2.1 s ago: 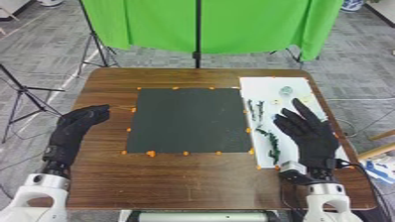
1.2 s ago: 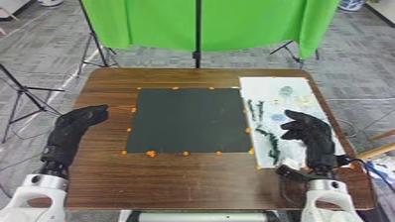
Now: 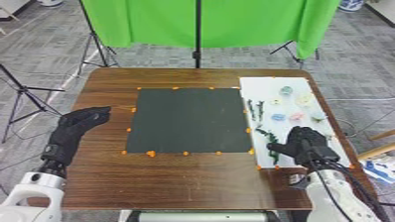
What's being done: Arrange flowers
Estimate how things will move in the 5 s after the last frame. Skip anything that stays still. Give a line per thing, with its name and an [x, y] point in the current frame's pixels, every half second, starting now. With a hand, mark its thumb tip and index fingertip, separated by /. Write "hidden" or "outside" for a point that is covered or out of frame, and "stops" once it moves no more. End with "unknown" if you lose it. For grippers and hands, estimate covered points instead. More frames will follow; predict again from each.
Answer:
dark green leafy sprig: [270, 144] [270, 144] [271, 144] [272, 144] [273, 145] [244, 131] [207, 114] [175, 102] [167, 112] [158, 122] [156, 128]
left hand: [99, 115]/[110, 109] [103, 117]/[114, 111] [105, 118]/[116, 111] [106, 118]/[117, 112] [107, 118]/[117, 113] [97, 116]/[105, 115] [85, 113]/[90, 118] [76, 111]/[79, 121] [84, 111]/[87, 120] [91, 110]/[94, 120] [96, 110]/[98, 120]
right hand: [268, 146]/[289, 138] [267, 147]/[286, 137] [266, 150]/[279, 139] [268, 148]/[276, 139] [269, 149]/[274, 140] [240, 135]/[243, 125] [202, 117]/[205, 107] [171, 104]/[173, 95] [162, 114]/[166, 105] [154, 123]/[159, 115] [151, 128]/[157, 120]

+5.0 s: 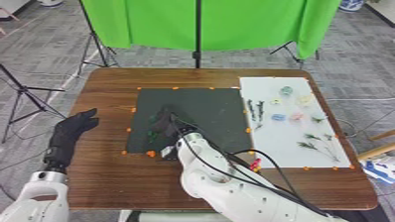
thin branching stem with olive green tufts: [317, 144] [317, 144] [317, 144] [317, 144] [317, 144] [317, 144] [317, 144] [318, 144] [319, 143] [294, 118] [227, 109]
left hand: [96, 110]/[98, 120] [98, 111]/[100, 121] [98, 112]/[101, 121] [98, 112]/[101, 121] [91, 113]/[94, 123] [85, 115]/[87, 124] [85, 116]/[88, 126] stops
right hand: [151, 128]/[157, 120] [152, 131]/[158, 123] [152, 132]/[159, 123] [149, 132]/[159, 122] [221, 115]/[234, 109] [294, 98]/[310, 96] [319, 126]/[337, 123] [321, 138]/[335, 133] [320, 142]/[329, 136] [296, 118]/[304, 115] [230, 109]/[237, 105]

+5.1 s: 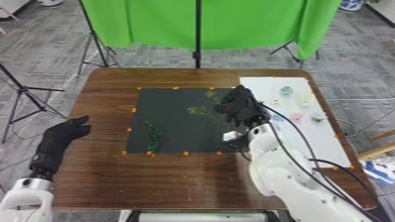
thin branching stem with olive green tufts: [211, 108] [197, 120] [189, 127] [183, 131] [179, 131] [178, 132] [177, 133] [177, 134] [177, 134] [178, 134] [181, 133]
left hand: [88, 117]/[90, 127] [87, 118]/[90, 128] [89, 119]/[91, 129] [91, 120]/[92, 129] [92, 120]/[93, 130] [93, 120]/[95, 130] stops
right hand: [215, 109]/[222, 104] [191, 119]/[197, 118] [184, 126]/[191, 125] [179, 130]/[186, 128] [176, 132]/[183, 130] [175, 134]/[183, 130] [176, 136]/[183, 131] [180, 137]/[184, 130] [185, 136]/[183, 128] [185, 135]/[183, 128] [182, 134]/[185, 129]

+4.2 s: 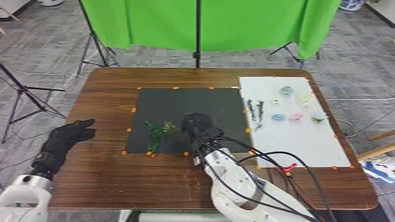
thin branching stem with olive green tufts: [177, 134] [179, 133] [182, 133] [185, 133] stops
right hand: [187, 136]/[182, 128] [184, 135]/[184, 129] [181, 133]/[186, 129] [180, 134]/[187, 130] [183, 141]/[187, 127] [194, 142]/[195, 128] [192, 137]/[199, 126] [185, 139]/[186, 133] [165, 151]/[171, 143] [166, 156]/[175, 145] [174, 150]/[182, 140]

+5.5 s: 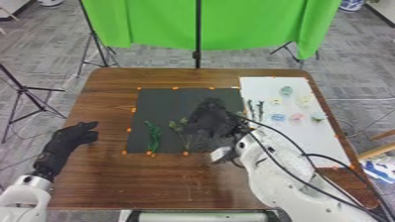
dark forked sprig: [256, 113] [256, 113] [256, 113] [256, 113] [254, 113] [250, 111] [235, 115] [220, 129] [218, 134] [218, 135] [215, 136]
left hand: [97, 123]/[98, 133] [97, 123]/[98, 133] [98, 123]/[99, 133] [99, 123]/[100, 132] [100, 123]/[101, 132] [100, 123]/[101, 132] [100, 123]/[101, 133] [87, 114]/[88, 122] [86, 113]/[88, 120] [89, 114]/[92, 122] [91, 114]/[94, 123]
right hand: [185, 129]/[190, 120] [238, 102]/[254, 96] [249, 110]/[264, 105] [243, 112]/[259, 105] [245, 113]/[249, 107] [243, 109]/[248, 104] [229, 112]/[234, 106] [216, 126]/[222, 120] [214, 130]/[220, 124] stops

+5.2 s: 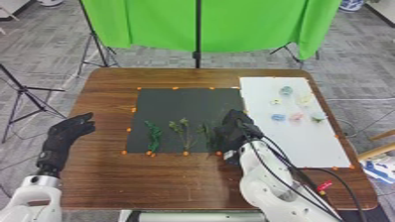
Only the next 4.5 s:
left hand: [92, 114]/[94, 123] [92, 114]/[94, 123] [92, 115]/[94, 123] [92, 115]/[94, 123] [91, 115]/[94, 123] [92, 115]/[94, 123] [91, 115]/[94, 123] [92, 115]/[94, 123] [91, 115]/[94, 123] [75, 115]/[79, 124]
right hand: [214, 130]/[224, 124] [203, 129]/[212, 124] [195, 138]/[204, 130] [199, 139]/[207, 130] [203, 137]/[212, 129] [228, 107]/[239, 104] [265, 111]/[276, 107] [273, 120]/[280, 114] [273, 118]/[278, 112] [223, 61]/[226, 54]

